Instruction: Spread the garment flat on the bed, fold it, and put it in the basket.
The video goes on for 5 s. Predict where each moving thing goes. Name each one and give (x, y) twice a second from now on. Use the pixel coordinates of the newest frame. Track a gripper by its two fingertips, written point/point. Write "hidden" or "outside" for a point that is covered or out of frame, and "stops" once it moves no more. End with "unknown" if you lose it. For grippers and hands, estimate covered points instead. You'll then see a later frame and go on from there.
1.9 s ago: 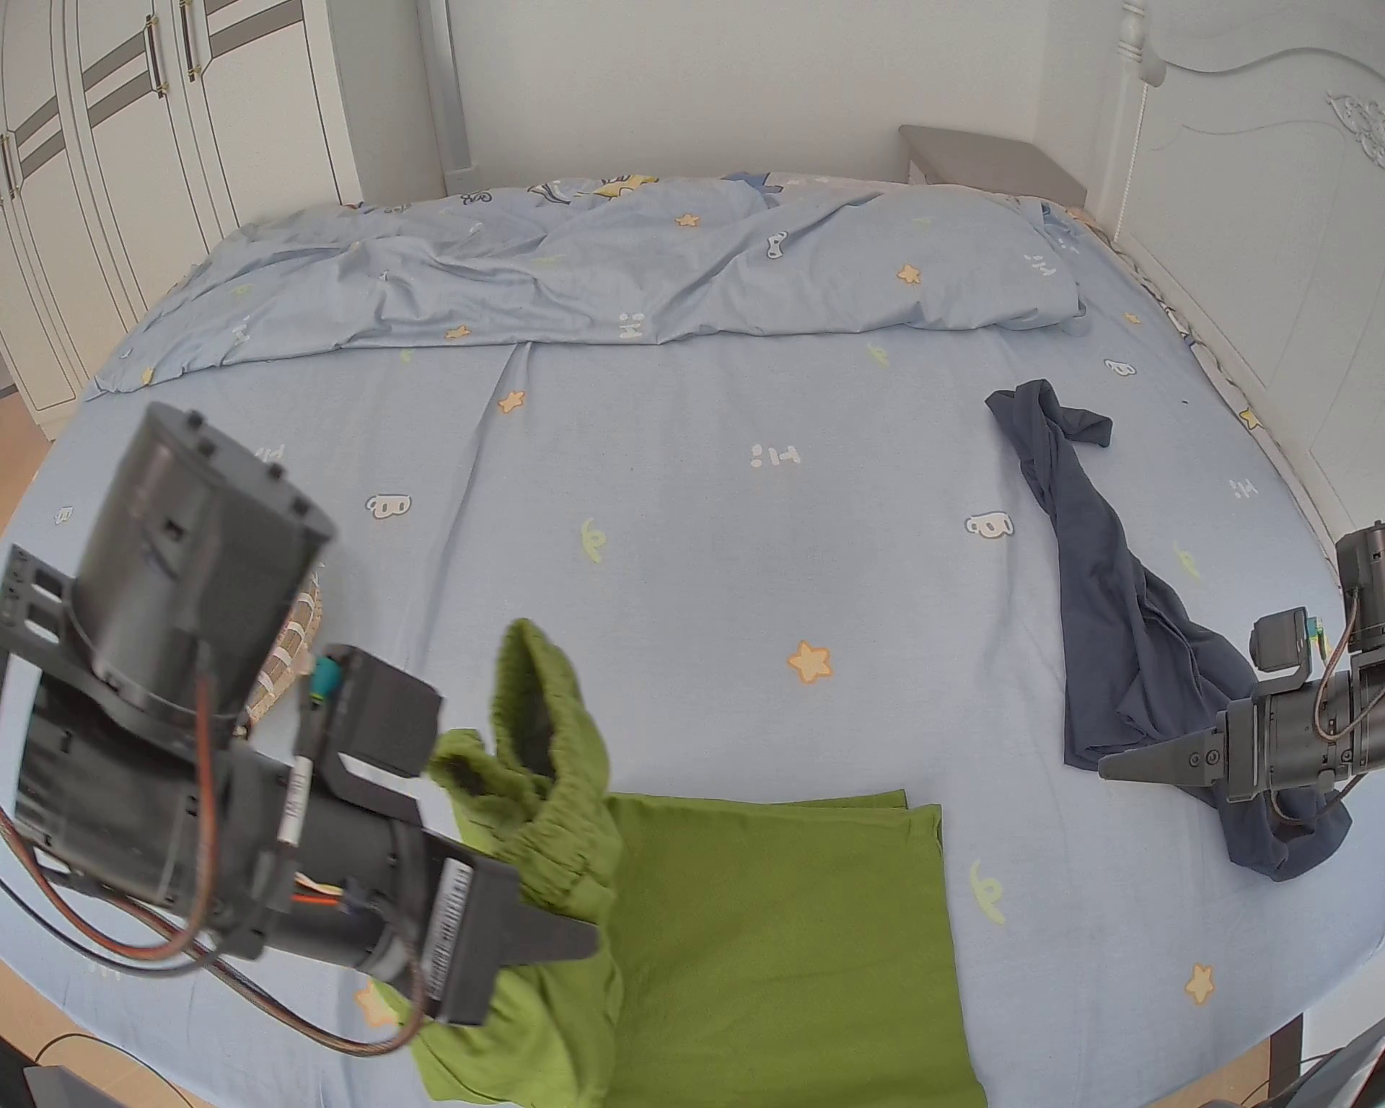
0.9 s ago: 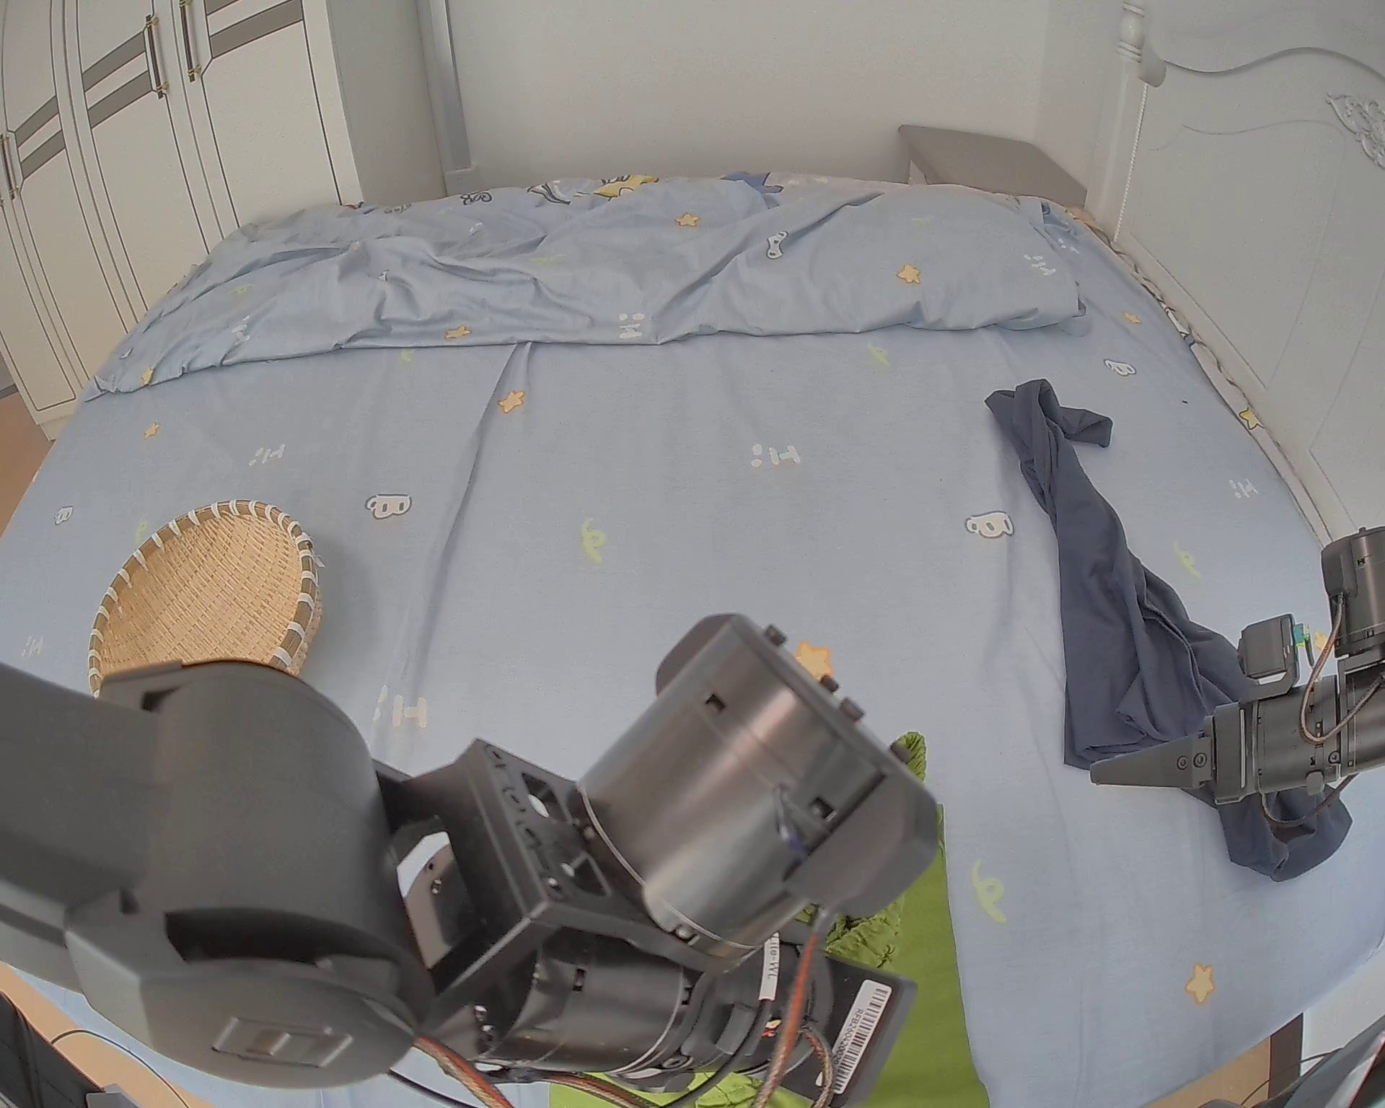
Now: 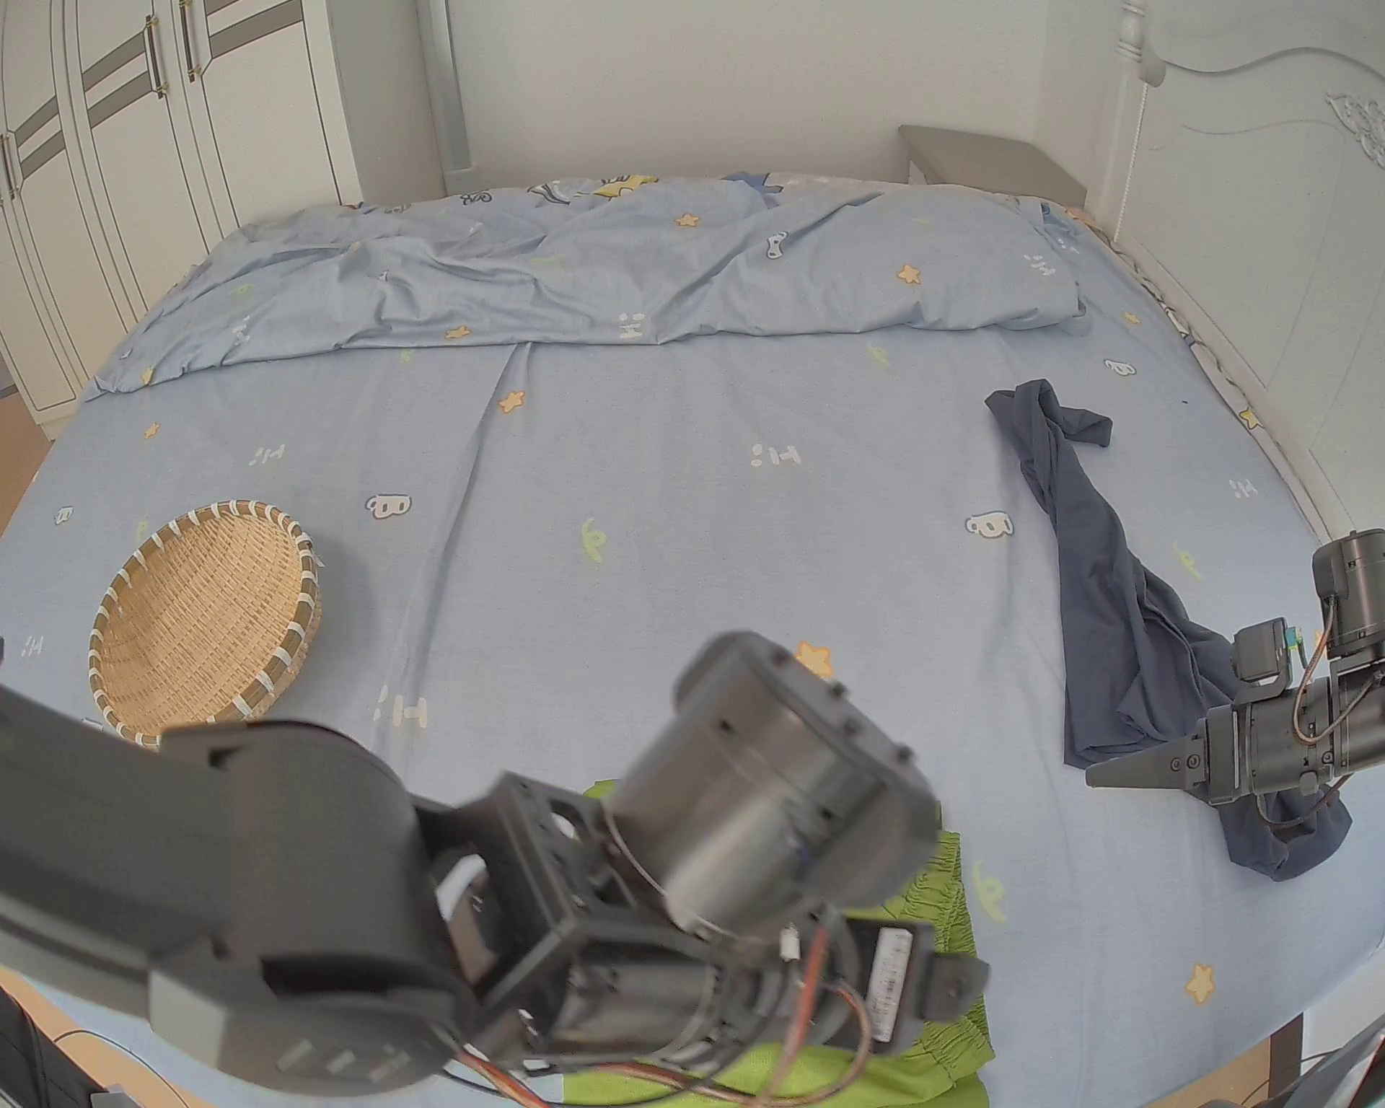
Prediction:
green shorts: (773, 959) (773, 959) (773, 959) (776, 957) (780, 956) (774, 952) (718, 927) (619, 852) (539, 777) stops
robot's left gripper: (802, 947)/(979, 966) (565, 942)/(672, 921) (536, 951)/(612, 934) (569, 977)/(647, 956) (639, 992)/(719, 978) (680, 971)/(686, 970) (636, 936)/(643, 932) (531, 795)/(538, 792) (480, 726)/(487, 722) (480, 713)/(487, 709) (487, 717)/(494, 713)
robot's right gripper: (1084, 779)/(1133, 765) (1092, 775)/(1138, 758) (1090, 786)/(1134, 762) (1086, 795)/(1130, 770) (1083, 802)/(1127, 775) (1077, 812)/(1121, 782) (1091, 761)/(1133, 747) (1125, 717)/(1160, 720) stops

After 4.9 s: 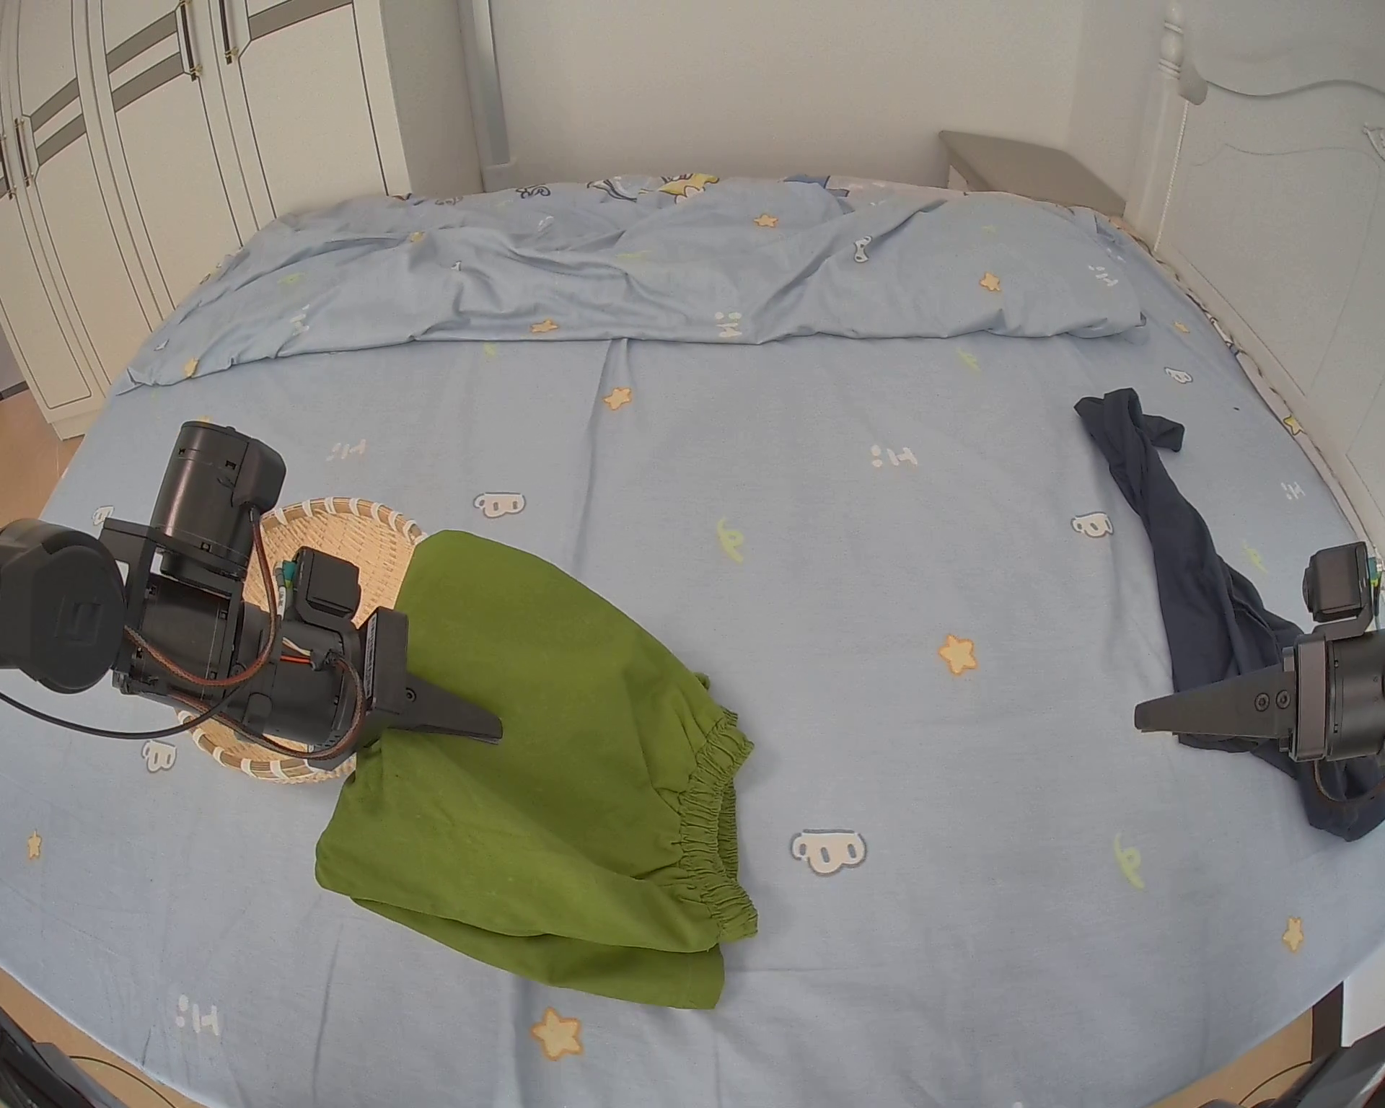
green shorts: (537, 775) (526, 747) (472, 643) (418, 539) (377, 512) (363, 574) (362, 591) (362, 608) (361, 616) stops
robot's left gripper: (485, 719)/(492, 715) (495, 696)/(502, 693) (469, 542)/(476, 541) (377, 363)/(383, 360) (298, 404)/(304, 401) (288, 552)/(293, 549) (270, 627)/(276, 624) (287, 649)/(299, 642) (214, 630)/(290, 585) (99, 545)/(177, 490) (70, 820)/(141, 819)
robot's right gripper: (1134, 720)/(1166, 721) (1133, 724)/(1164, 721) (1131, 725)/(1165, 721) (1131, 728)/(1164, 722) (1144, 720)/(1174, 714) (1143, 724)/(1173, 716) (1142, 726)/(1171, 717) (1137, 732)/(1167, 722) (1137, 732)/(1167, 722) (1185, 781)/(1205, 742) (1281, 979)/(1299, 873)

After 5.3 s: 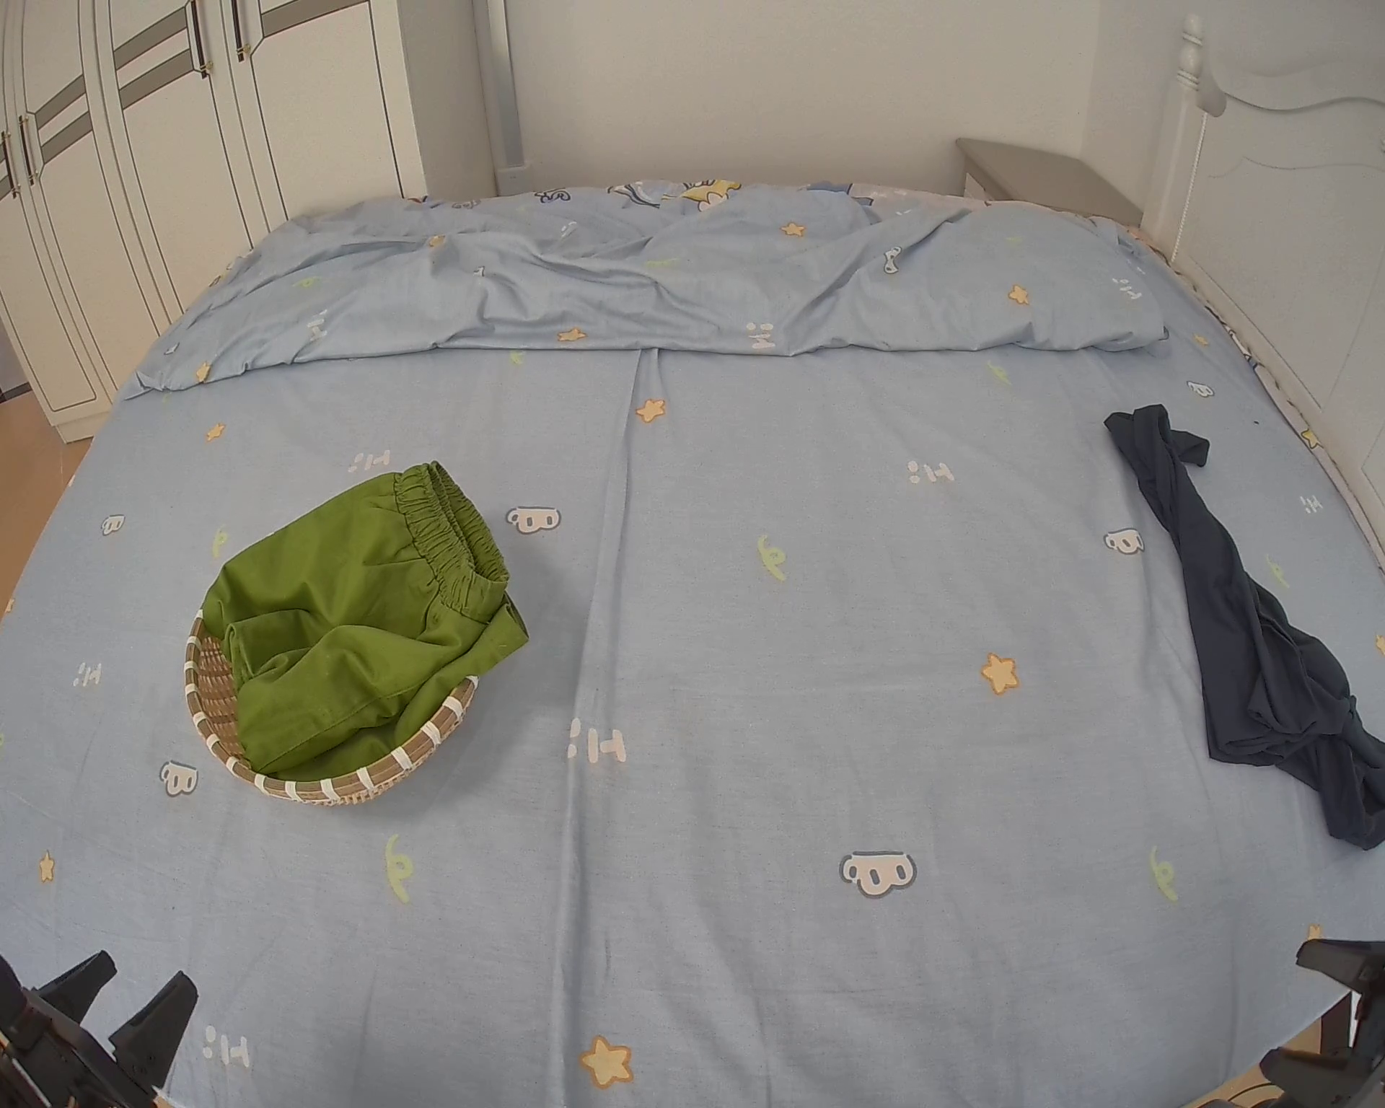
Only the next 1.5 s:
robot's left gripper: (103, 946)/(179, 970) (58, 925)/(156, 970) stops
robot's right gripper: (1258, 1058)/(1294, 953) (1285, 960)/(1344, 910) (1317, 913)/outside (1299, 933)/(1372, 882)

